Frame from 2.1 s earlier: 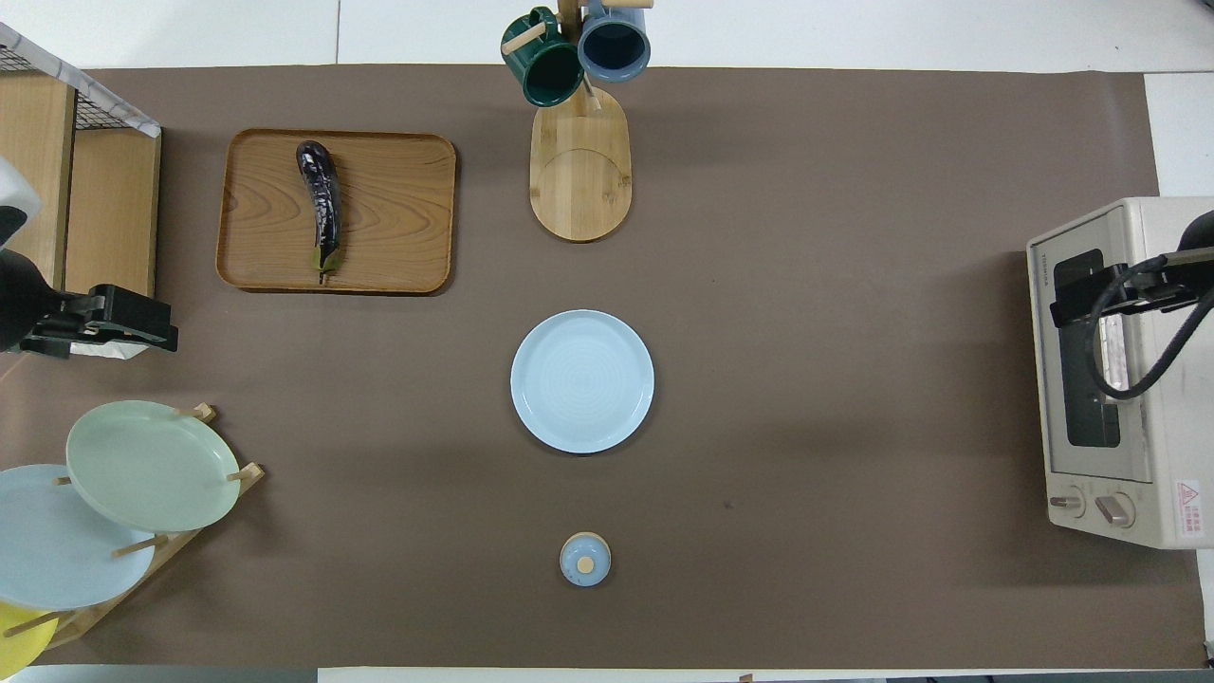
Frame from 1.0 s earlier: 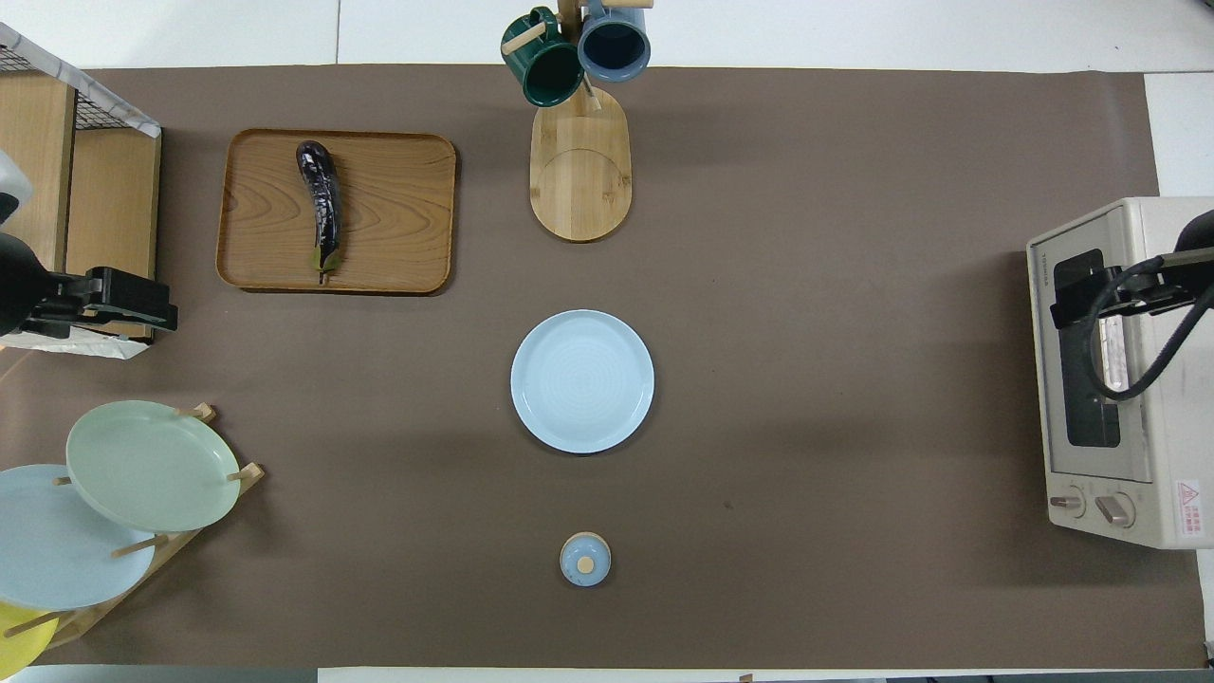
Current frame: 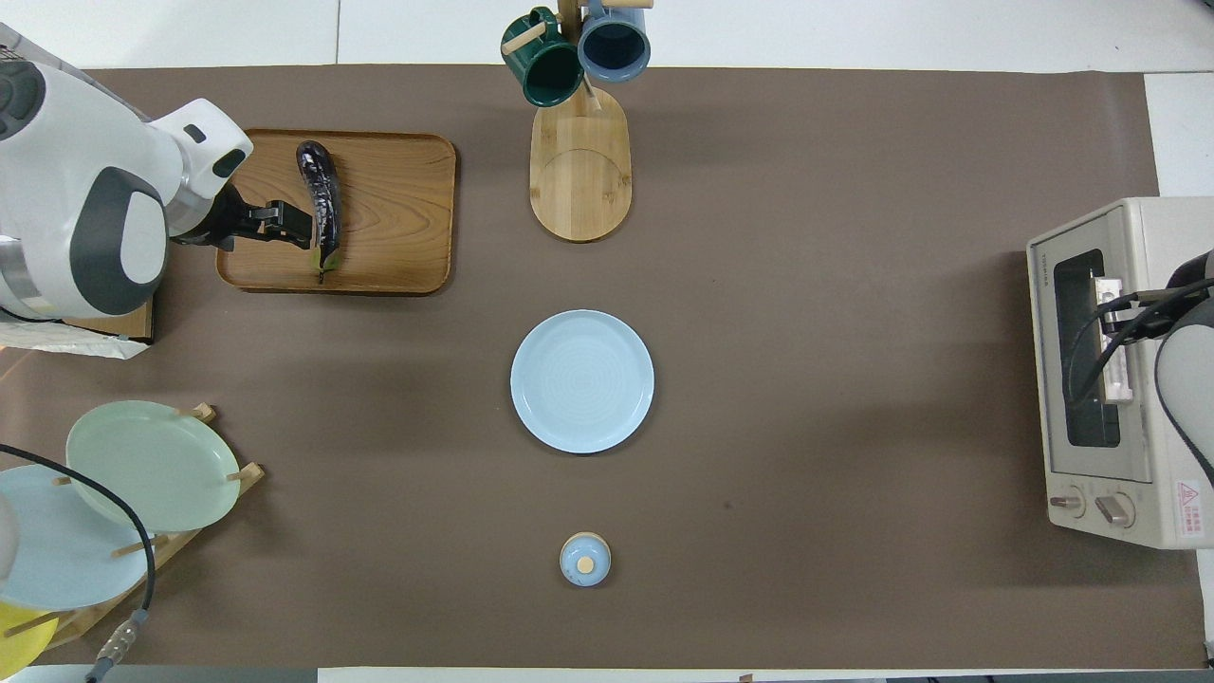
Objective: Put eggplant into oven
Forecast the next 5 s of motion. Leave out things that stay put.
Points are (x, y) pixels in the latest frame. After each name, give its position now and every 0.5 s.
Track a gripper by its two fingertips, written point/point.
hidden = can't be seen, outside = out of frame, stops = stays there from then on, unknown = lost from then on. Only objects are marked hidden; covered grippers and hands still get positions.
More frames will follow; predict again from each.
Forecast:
dark purple eggplant: (322, 205) (322, 205) (322, 205) (326, 207) (340, 212) (450, 287) (577, 377) (587, 386) stops
toaster oven door: (1087, 345) (1087, 345) (1081, 345) (1025, 349) (987, 355) stops
robot's left gripper: (302, 236)/(232, 239) (335, 211)/(270, 211) (349, 217)/(288, 216) (343, 220)/(315, 220) (324, 214)/(304, 216) (475, 299)/(452, 303) (597, 388)/(575, 389) (604, 402)/(584, 403) (575, 364)/(523, 368) (399, 270)/(321, 284) (248, 274)/(161, 282)
robot's right gripper: (1125, 335)/(1125, 335) (1123, 340)/(1122, 340) (1102, 341)/(1101, 341) (986, 346)/(985, 346) (921, 351)/(920, 351) (901, 354)/(900, 354) (856, 331)/(854, 331) (831, 303)/(774, 312) (833, 303)/(761, 314) (666, 345)/(589, 352) (551, 383)/(485, 392)

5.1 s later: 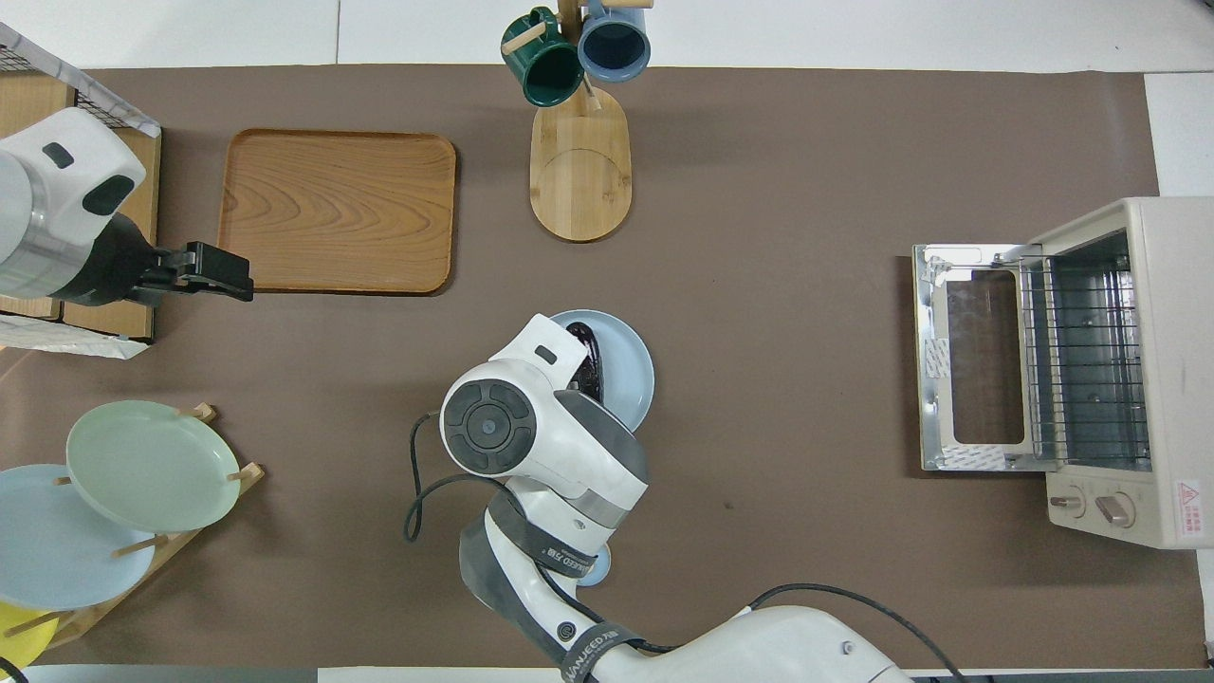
dark purple eggplant: (588, 387) (588, 387) (601, 388) (698, 345) hidden hidden hidden hidden hidden hidden (1068, 334)
light blue plate: (582, 381) (582, 381) (590, 386) (684, 347) hidden hidden (1069, 332) (1086, 334) (1081, 338) stops
robot's left gripper: (242, 286)/(153, 292) (223, 312)/(130, 316) (180, 305)/(79, 308) stops
robot's right gripper: (554, 381)/(492, 389) (555, 396)/(502, 405) (528, 403)/(522, 404) (576, 375)/(575, 375) (817, 321)/(815, 322) (969, 356)/(967, 356) (1017, 365)/(1016, 366) (1034, 371)/(1021, 377) (999, 348)/(966, 362) (882, 358)/(882, 358) (884, 362)/(884, 362)

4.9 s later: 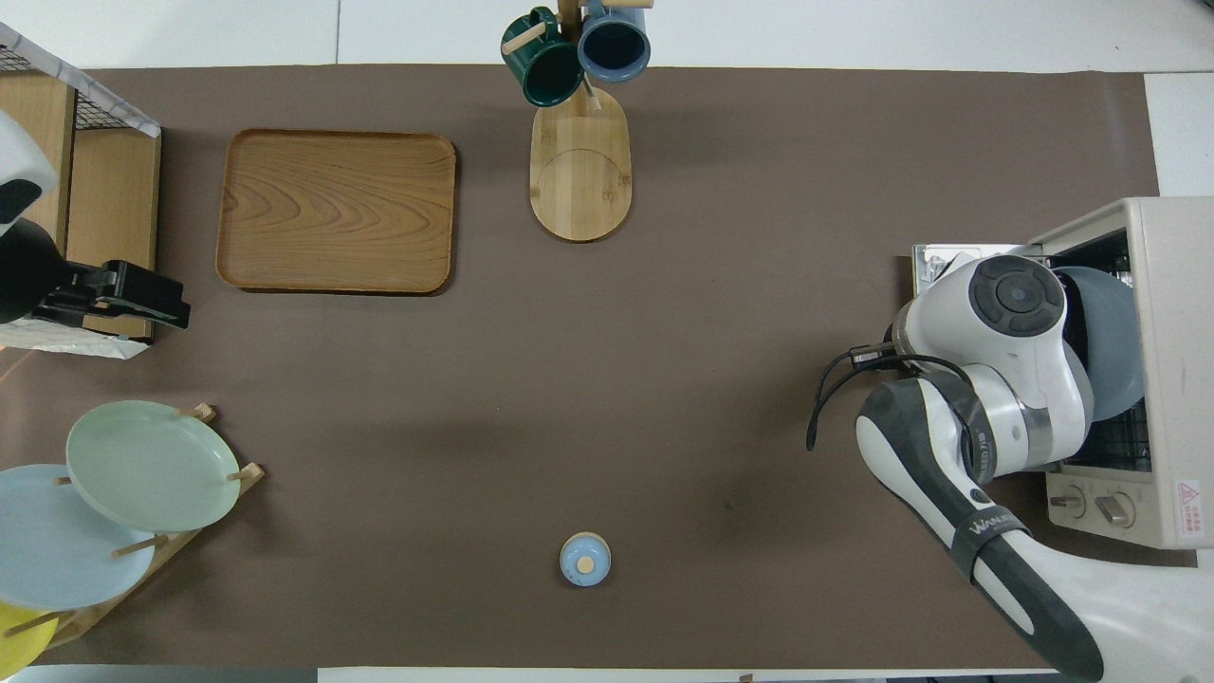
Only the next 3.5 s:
light blue plate: (1079, 341) (1079, 341) (1079, 341) (1079, 341) hidden (1113, 341) stops
toaster oven door: (983, 357) (983, 357) (992, 354) (1034, 350) (1087, 345) stops
robot's right gripper: (884, 361)/(883, 361) (904, 363)/(903, 363) (911, 363)/(911, 364) (1043, 327)/(1042, 327) (1112, 329)/(1107, 331) (1173, 305)/(1116, 321) (1190, 311)/(1092, 328) (1161, 318)/(1061, 338)

